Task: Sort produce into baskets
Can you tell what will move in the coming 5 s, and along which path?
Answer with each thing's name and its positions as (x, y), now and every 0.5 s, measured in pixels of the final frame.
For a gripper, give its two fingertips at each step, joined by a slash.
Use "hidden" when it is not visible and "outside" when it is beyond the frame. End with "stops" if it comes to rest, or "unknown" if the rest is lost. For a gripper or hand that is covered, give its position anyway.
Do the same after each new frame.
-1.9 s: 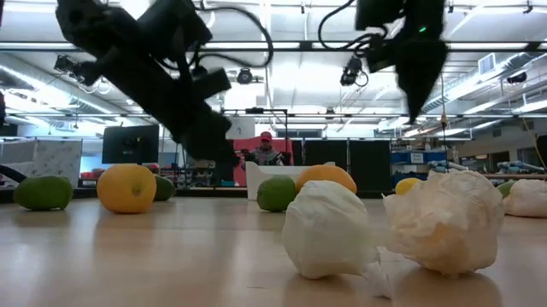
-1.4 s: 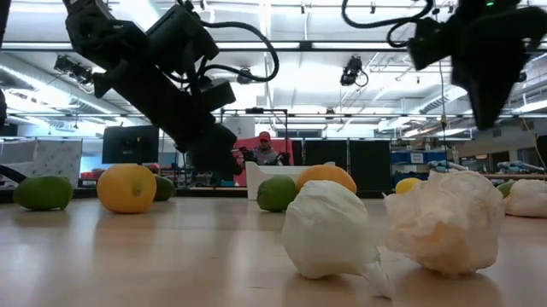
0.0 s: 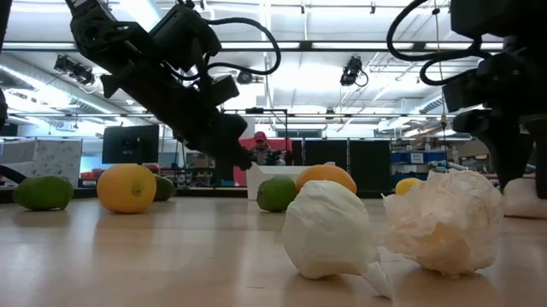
small crumpled paper ball: (529, 199) (447, 142) (365, 85) (306, 115) hidden hidden hidden hidden hidden hidden hidden
robot's left gripper: (236, 160)/(250, 167) (231, 166)/(244, 173) (238, 161)/(248, 170) (226, 163)/(231, 174) (213, 168)/(217, 180) (217, 163)/(223, 175) (251, 154)/(242, 154) (277, 169)/(245, 170) (324, 129)/(255, 114) (335, 180)/(290, 194) (349, 227)/(331, 249)
robot's right gripper: outside/(513, 193) (545, 193)/(535, 193) (378, 82)/(374, 83) (302, 109)/(303, 109) (303, 160)/(309, 159) (299, 130)/(307, 130) (336, 110)/(342, 111) (348, 67)/(355, 80) (366, 24)/(373, 50) (371, 6)/(376, 35) (370, 6)/(374, 34)

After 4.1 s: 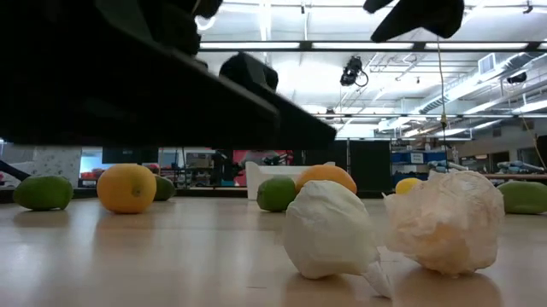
white crumpled paper ball: (330, 231) (330, 231) (331, 230) (332, 96) (334, 38) (334, 28) (334, 23) (320, 108) hidden (311, 162) hidden
robot's left gripper: (329, 140)/(269, 133) (342, 208)/(301, 240) (342, 239)/(331, 252) (339, 89)/(343, 89) (328, 45)/(334, 47) (340, 23)/(347, 25) (337, 23)/(351, 26) (312, 94)/(333, 97) (319, 140)/(334, 143) (280, 112)/(290, 108) (264, 124)/(271, 122)
robot's right gripper: (368, 15)/(375, 43) (370, 6)/(375, 34) (370, 6)/(374, 34) (354, 21)/(364, 57) (341, 5)/(350, 49) (341, 16)/(346, 43) (341, 24)/(341, 29) (324, 113)/(324, 113) (324, 135)/(325, 135) (313, 160)/(314, 160) (311, 160)/(317, 159)

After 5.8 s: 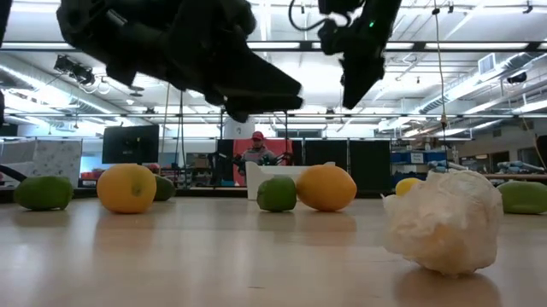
beige crumpled paper ball: (444, 223) (444, 223) (445, 223) (474, 224) (525, 223) (545, 222) hidden (440, 113) (410, 75) (388, 58) (385, 73)
robot's left gripper: (302, 105)/(300, 92) (367, 129)/(362, 106) (405, 191)/(382, 181) (460, 247)/(445, 271) (482, 201)/(477, 217) outside outside (522, 188)/(532, 186) (401, 78)/(406, 74) (394, 63)/(398, 58) (392, 69)/(396, 64)
robot's right gripper: (346, 106)/(350, 108) (376, 84)/(378, 87) (410, 62)/(415, 68) (446, 36)/(452, 48) (454, 33)/(459, 45) (451, 33)/(457, 45) (461, 27)/(466, 42) outside/(476, 21) (431, 10)/(436, 38) (379, 19)/(389, 49) (380, 44)/(384, 55)

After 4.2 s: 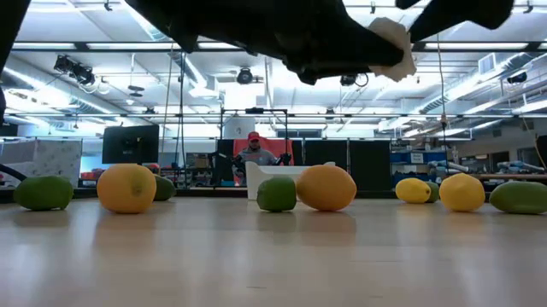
beige crumpled paper ball: (391, 49) (387, 64) (383, 79) (367, 105) (317, 126) (308, 153) hidden hidden hidden hidden hidden
robot's left gripper: (395, 63)/(399, 58) (394, 64)/(398, 59) (388, 73)/(396, 65) (344, 93)/(350, 86) (272, 100)/(277, 95) (244, 117)/(250, 116) (237, 125)/(246, 125) (239, 123)/(248, 120) (245, 120)/(254, 117) (251, 124)/(261, 124) (248, 125)/(259, 124)
robot's right gripper: (399, 12)/(407, 42) (377, 32)/(386, 55) (381, 48)/(382, 53) (370, 100)/(371, 100) (317, 109)/(318, 110) (308, 152)/(311, 152) (303, 149)/(315, 149) (305, 138)/(316, 139) (326, 130)/(335, 134) (330, 132)/(338, 136) (408, 139)/(412, 131)

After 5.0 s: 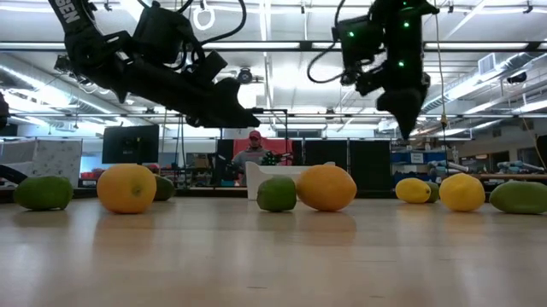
yellow lemon: (413, 190) (413, 190) (413, 190) (409, 190) (403, 190) (396, 190) (379, 182) (310, 139) (236, 118) (137, 109) (66, 114)
robot's left gripper: (248, 125)/(259, 124) (246, 131)/(256, 131) (245, 134)/(255, 135) (244, 137)/(254, 137) (244, 136)/(254, 137) (245, 140)/(255, 140) (246, 140)/(254, 140) (249, 125)/(258, 123) (193, 57)/(197, 46) (184, 44)/(188, 39) (181, 47)/(188, 39)
robot's right gripper: (408, 139)/(412, 131) (402, 161)/(412, 160) (406, 180)/(417, 176) (410, 187)/(421, 184) (398, 189)/(409, 188) (389, 190)/(405, 190) (385, 188)/(396, 189) (312, 150)/(319, 156) (239, 119)/(246, 128) (129, 89)/(136, 101) (64, 101)/(75, 113)

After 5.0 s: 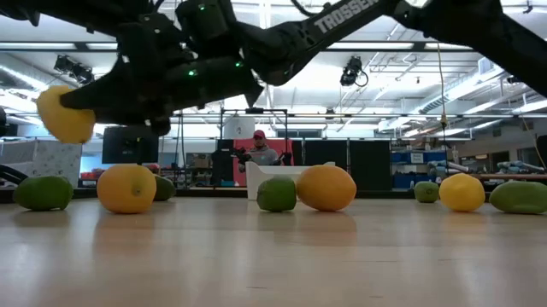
yellow lemon: (66, 114) (0, 79) (6, 90) (30, 94) (54, 99) (68, 99) (40, 76) (11, 53) hidden hidden hidden
robot's left gripper: (181, 47)/(188, 39) (180, 49)/(187, 41) (180, 64)/(184, 53) (136, 65)/(131, 44) (74, 113)/(68, 99) (58, 116)/(49, 95) (77, 117)/(72, 104) (4, 58)/outside outside outside outside
robot's right gripper: (64, 101)/(75, 113) outside/(3, 74) (3, 74)/(22, 87) (77, 107)/(87, 120) (69, 103)/(79, 114) (76, 89)/(85, 100) (76, 92)/(86, 102) (92, 113)/(102, 143) (108, 142)/(126, 161) (129, 147)/(146, 160) (129, 147)/(146, 161)

